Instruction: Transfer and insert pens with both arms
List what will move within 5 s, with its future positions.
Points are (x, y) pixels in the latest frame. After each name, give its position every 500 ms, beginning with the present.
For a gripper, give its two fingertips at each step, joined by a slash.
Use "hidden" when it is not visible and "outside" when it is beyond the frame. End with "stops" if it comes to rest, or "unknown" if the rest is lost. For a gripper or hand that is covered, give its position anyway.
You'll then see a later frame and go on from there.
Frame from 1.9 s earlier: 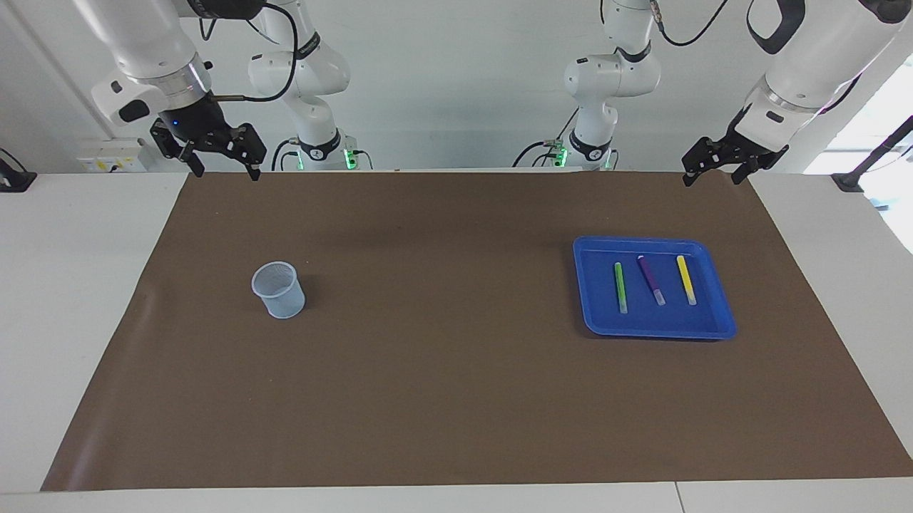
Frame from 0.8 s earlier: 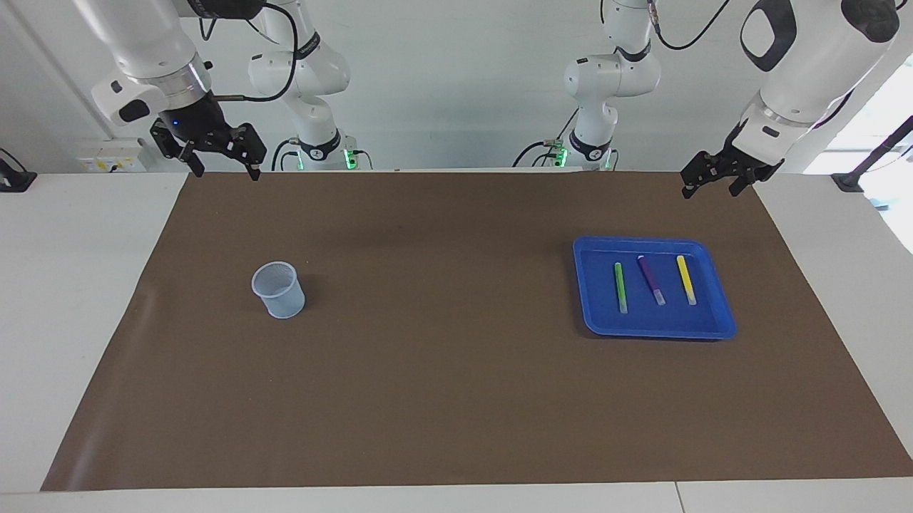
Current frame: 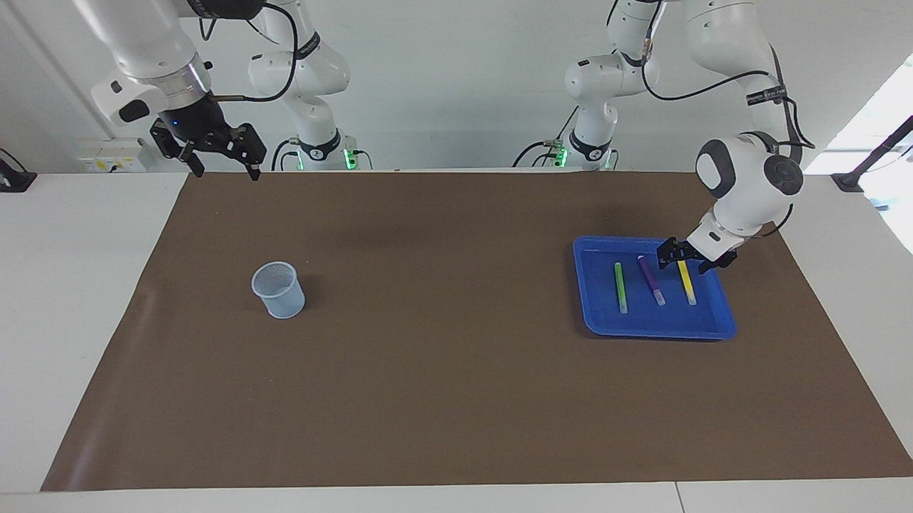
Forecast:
yellow pen: (686, 279) (686, 279) (686, 279) (683, 279) (681, 278) (690, 269) (652, 248) (558, 215) (490, 194) (479, 190) (475, 188)
robot's left gripper: (662, 265)/(699, 270) (663, 272)/(698, 277) (664, 275)/(697, 280) (667, 277)/(690, 280) (676, 279)/(683, 280) (686, 270)/(693, 270) (622, 241)/(626, 237) (555, 222)/(556, 216) (486, 200)/(486, 193) (478, 197)/(478, 190) (474, 195)/(473, 188)
robot's right gripper: (203, 174)/(255, 177) (203, 174)/(255, 177) (203, 174)/(255, 177) (203, 174)/(255, 177) (203, 174)/(255, 177) (204, 174)/(256, 177) (213, 174)/(265, 176) (283, 174)/(326, 166) (380, 179)/(419, 166) (429, 180)/(469, 166) (432, 197)/(474, 184)

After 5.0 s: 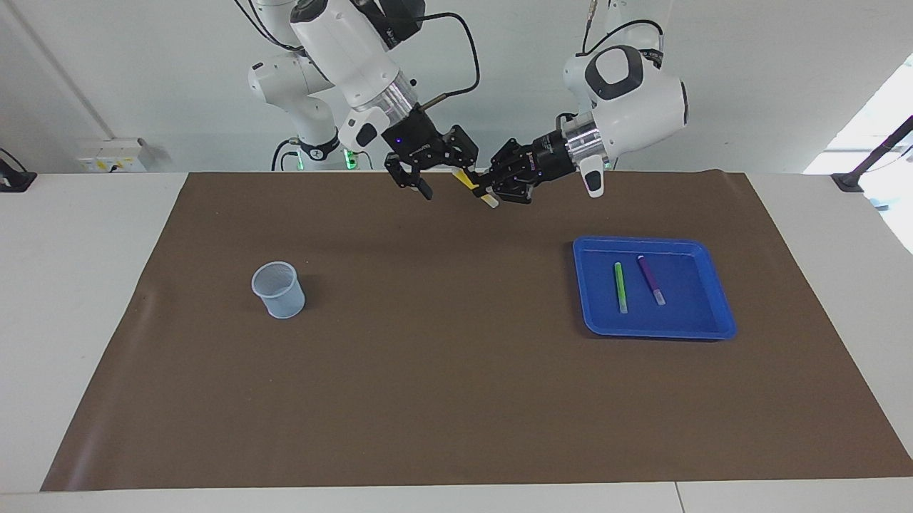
yellow pen: (475, 188) (474, 189) (474, 190) (475, 189) (473, 188) (466, 192) (375, 228) (296, 249) (268, 252) (268, 263) (273, 267)
robot's left gripper: (473, 195)/(472, 188) (473, 196)/(472, 190) (473, 196)/(472, 189) (474, 196)/(473, 189) (473, 196)/(472, 189) (485, 207)/(478, 175) (524, 220)/(515, 185) (572, 221)/(577, 196) (600, 226)/(610, 204) (635, 226)/(642, 204) (651, 240)/(678, 229)
robot's right gripper: (432, 198)/(474, 184) (434, 190)/(476, 175) (436, 188)/(479, 173) (454, 187)/(474, 180) (462, 185)/(470, 182) (443, 196)/(452, 194) (364, 234)/(372, 233) (284, 247)/(293, 246) (259, 251)/(269, 250) (261, 260)/(270, 259) (267, 264)/(276, 263)

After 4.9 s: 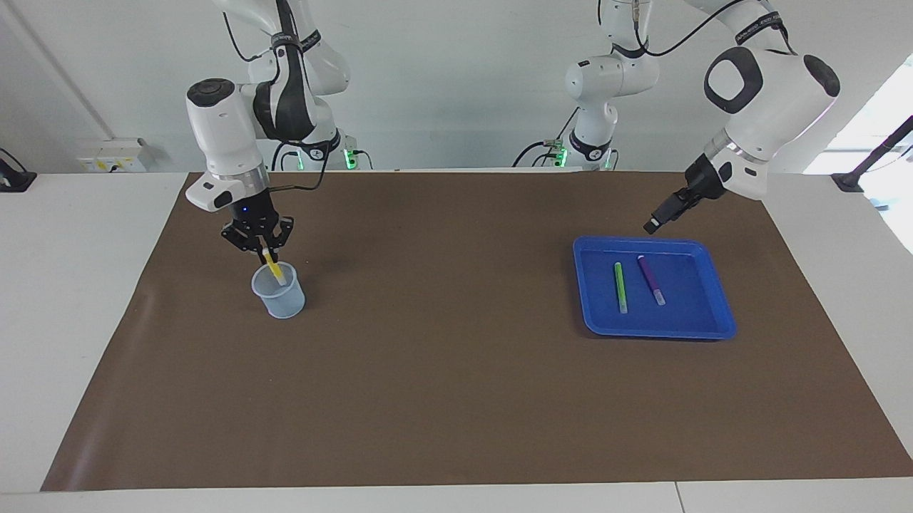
purple pen: (651, 279) (651, 279) (651, 279) (651, 279) (651, 279) (651, 279) (657, 277) (658, 261) (616, 237) (575, 212) (512, 190)
robot's left gripper: (648, 232)/(670, 219) (651, 283)/(687, 280) (643, 295)/(679, 298) (641, 290)/(676, 294) (642, 289)/(673, 292) (650, 291)/(661, 292) (653, 291)/(660, 292) (673, 274)/(679, 274) (625, 240)/(628, 236) (560, 214)/(561, 208) (504, 204)/(504, 198)
robot's right gripper: (266, 262)/(274, 261) (270, 271)/(279, 270) (262, 272)/(286, 269) (245, 269)/(289, 264) (215, 233)/(266, 230) (193, 183)/(248, 184) (194, 179)/(248, 181) (201, 187)/(254, 189) (203, 185)/(255, 187) (240, 184)/(288, 178) (331, 181)/(372, 166)

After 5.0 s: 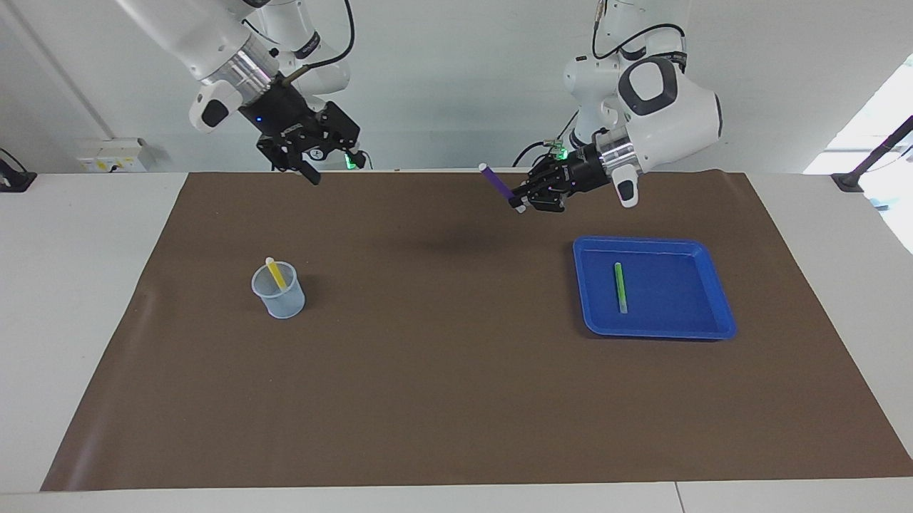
purple pen: (502, 188) (472, 187) (471, 187) (472, 188) (471, 188) (462, 194) (436, 209) (367, 244) (281, 257) (272, 264) (272, 274)
robot's left gripper: (500, 204)/(500, 198) (479, 202)/(477, 196) (479, 203)/(478, 197) (480, 204)/(479, 198) (479, 204)/(478, 198) (482, 208)/(479, 197) (496, 218)/(484, 185) (532, 227)/(532, 201) (582, 229)/(598, 212) (612, 246)/(643, 237) (620, 255)/(654, 248)
robot's right gripper: (343, 181)/(383, 165) (410, 182)/(449, 163) (432, 187)/(471, 170) (432, 184)/(470, 167) (453, 179)/(461, 176) (452, 182)/(460, 179) (414, 205)/(422, 203) (325, 240)/(334, 238) (267, 247)/(276, 245) (263, 251)/(272, 250) (265, 271)/(274, 270)

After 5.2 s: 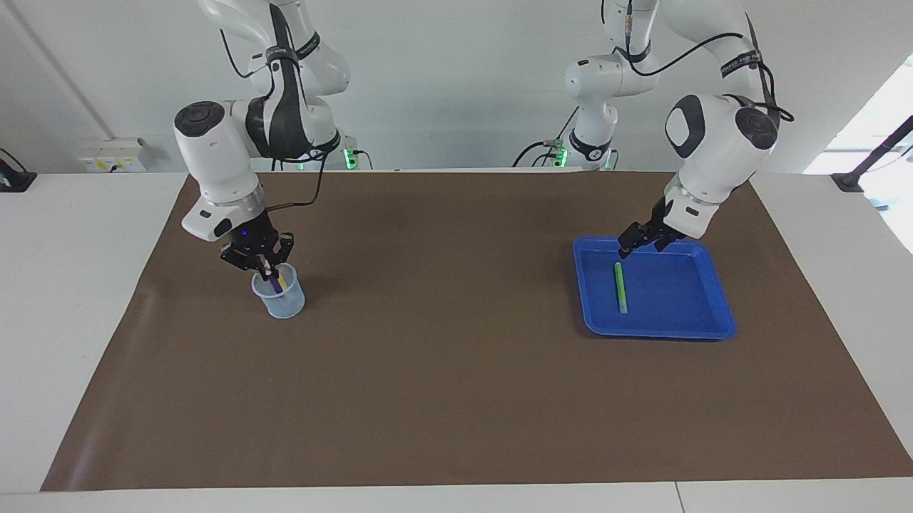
green pen: (621, 286) (621, 286) (621, 286) (621, 286) (621, 286) (624, 286) (629, 285) (628, 255) (570, 224) (510, 202) (484, 196)
robot's left gripper: (622, 255)/(655, 248) (621, 264)/(657, 264) (616, 289)/(653, 293) (607, 291)/(638, 295) (609, 291)/(636, 294) (620, 292)/(627, 293) (637, 282)/(644, 283) (611, 252)/(616, 249) (556, 224)/(557, 218) (514, 212)/(514, 206) (485, 206)/(484, 200)
robot's right gripper: (267, 278)/(276, 276) (263, 282)/(271, 280) (262, 284)/(270, 283) (248, 284)/(284, 278) (235, 275)/(281, 268) (212, 230)/(263, 224) (207, 194)/(260, 191) (202, 184)/(256, 183) (272, 186)/(319, 176) (354, 194)/(392, 177) (407, 187)/(445, 169)

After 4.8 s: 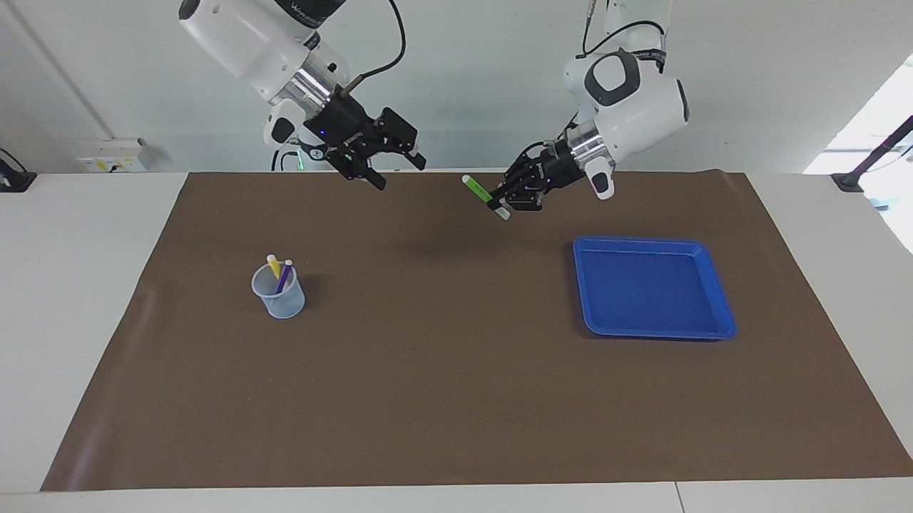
green pen: (486, 197) (482, 195) (485, 198) (486, 200) (486, 200) (486, 200) (485, 200) (483, 203) (437, 230) (398, 244) (300, 262)
robot's left gripper: (489, 208)/(488, 202) (487, 207)/(485, 201) (489, 209)/(487, 203) (489, 210)/(487, 203) (489, 210)/(487, 204) (490, 210)/(488, 204) (489, 211)/(487, 205) (490, 212)/(486, 202) (505, 220)/(491, 185) (537, 233)/(532, 205) (586, 229)/(605, 214)
robot's right gripper: (385, 187)/(422, 169) (432, 191)/(469, 173) (436, 194)/(473, 176) (445, 190)/(483, 170) (445, 197)/(484, 177) (453, 205)/(492, 185) (472, 201)/(484, 195) (474, 200)/(482, 196) (428, 227)/(437, 224) (347, 252)/(357, 250) (281, 260)/(291, 258)

